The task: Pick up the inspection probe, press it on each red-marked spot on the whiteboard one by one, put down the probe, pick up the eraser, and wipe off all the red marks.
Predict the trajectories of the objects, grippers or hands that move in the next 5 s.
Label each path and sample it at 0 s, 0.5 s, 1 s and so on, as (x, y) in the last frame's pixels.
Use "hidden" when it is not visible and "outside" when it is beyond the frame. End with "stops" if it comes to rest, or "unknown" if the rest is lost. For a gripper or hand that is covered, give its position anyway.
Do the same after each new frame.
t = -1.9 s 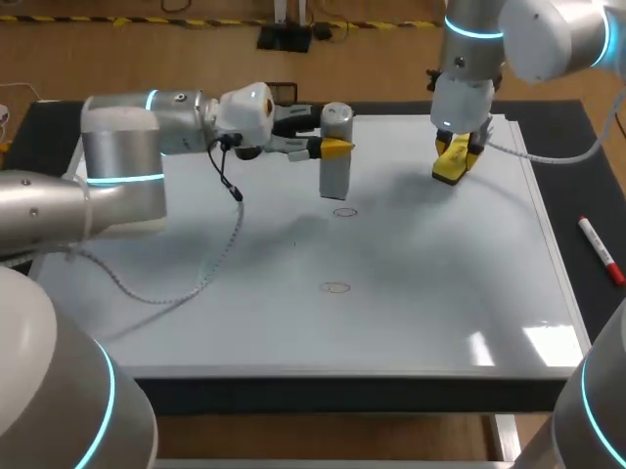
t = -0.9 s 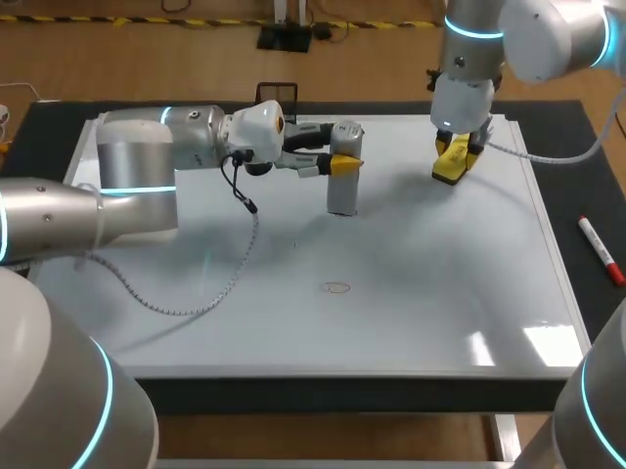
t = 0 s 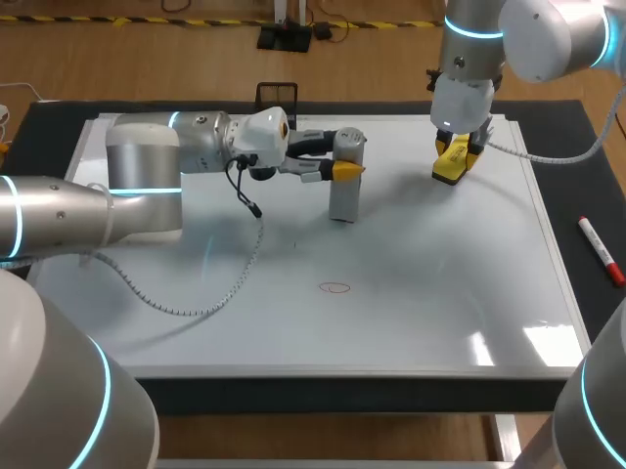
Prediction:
grey inspection probe: (346, 175) (344, 177) (343, 177) (339, 167) (312, 151) (270, 138) (231, 130) (212, 134) stops
yellow eraser: (455, 158) (455, 158) (455, 158) (455, 158) (455, 158) (455, 158) (455, 158) (454, 158) (437, 160) (386, 172) (350, 187)
robot's left gripper: (357, 151) (355, 154) (354, 154) (353, 147) (323, 125) (278, 111) (234, 104) (214, 106) stops
robot's right gripper: (458, 159) (458, 159) (458, 159) (458, 159) (458, 159) (458, 159) (458, 159) (458, 159) (443, 160) (387, 170) (349, 188)

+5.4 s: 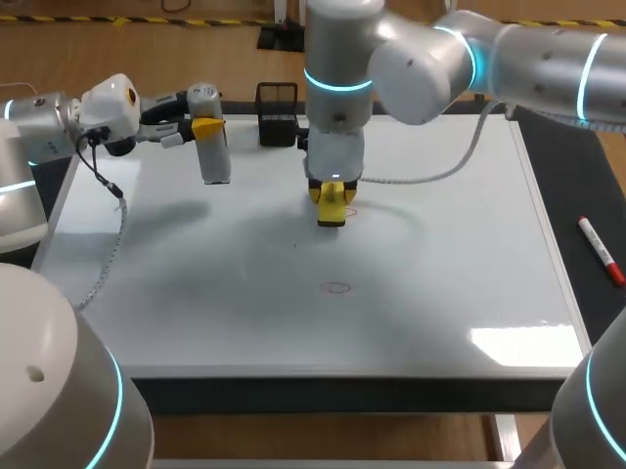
grey inspection probe: (209, 134) (209, 134) (209, 134) (209, 134) (209, 134) (209, 134) (209, 134) (209, 134) (223, 142) (240, 151) (271, 170)
yellow eraser: (332, 200) (326, 206) (331, 208) (343, 207) (355, 206) (367, 203) (399, 180) (426, 173) (431, 172) stops
robot's left gripper: (213, 106) (213, 106) (213, 106) (213, 106) (213, 106) (213, 106) (213, 106) (213, 106) (213, 106) (228, 118) (278, 146)
robot's right gripper: (333, 199) (326, 204) (329, 207) (341, 206) (358, 205) (369, 201) (401, 179) (434, 173) stops

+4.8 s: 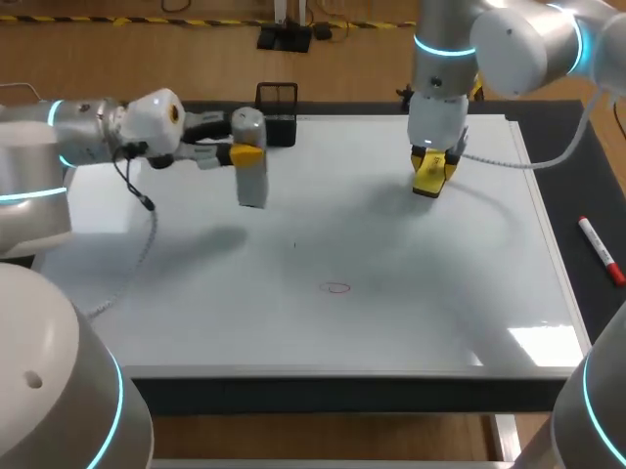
grey inspection probe: (250, 157) (294, 194) (324, 225) (338, 243) (343, 249) (340, 251) (338, 251) (338, 251) (317, 234) (289, 212) (254, 191)
robot's left gripper: (258, 133) (304, 171) (337, 200) (354, 224) (355, 228) (352, 230) (349, 232) (350, 233) (351, 231) (318, 198) (260, 165)

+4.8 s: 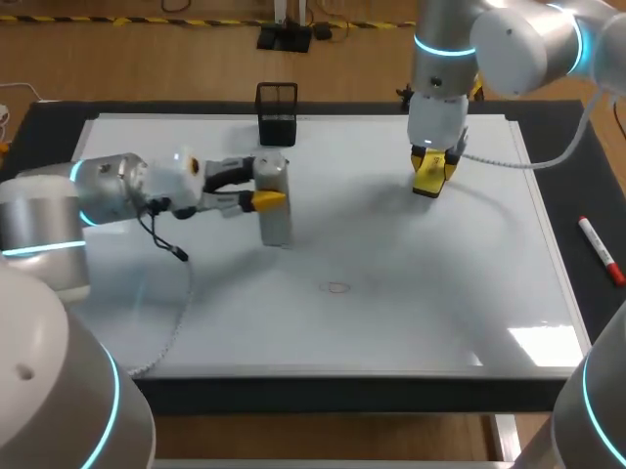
grey inspection probe: (273, 198) (227, 179) (197, 167) stops
yellow eraser: (431, 172) (431, 172) (431, 172) (431, 172) (407, 187) (370, 218) (337, 249) (313, 276) (313, 283) (319, 285) (328, 286)
robot's left gripper: (281, 177) (233, 155) (200, 141) stops
robot's right gripper: (435, 171) (435, 171) (435, 171) (435, 171) (412, 183) (375, 217) (334, 246) (314, 274) (304, 284) (309, 286) (331, 286)

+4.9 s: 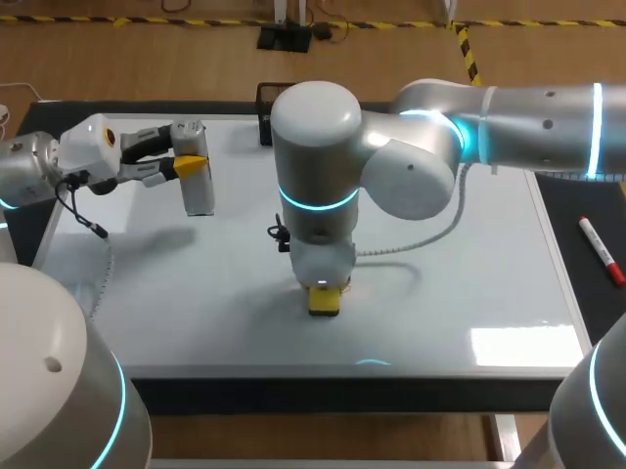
yellow eraser: (324, 286) (347, 283) (359, 276) (371, 258) (372, 246) (367, 209) (353, 169) (342, 140) (335, 132) stops
robot's right gripper: (325, 286) (350, 282) (361, 275) (373, 256) (373, 256) (371, 206) (351, 165) (343, 136) (336, 132) stops

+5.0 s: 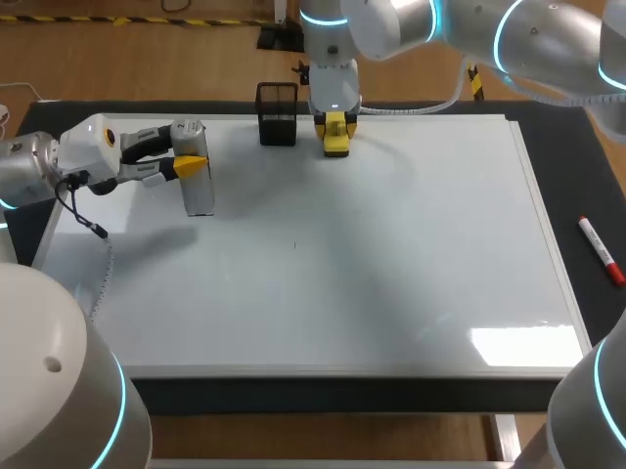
grey inspection probe: (194, 167) (194, 167) (194, 167) (194, 167) (194, 167) (198, 159) (207, 139) (219, 116) (238, 78) (257, 40) (270, 43)
robot's left gripper: (196, 142) (196, 142) (196, 142) (196, 142) (196, 142) (196, 142) (202, 142) (223, 83) (244, 32) (263, 13) (274, 17)
robot's right gripper: (338, 133) (342, 129) (358, 114) (377, 96) (393, 78) (406, 71) stops

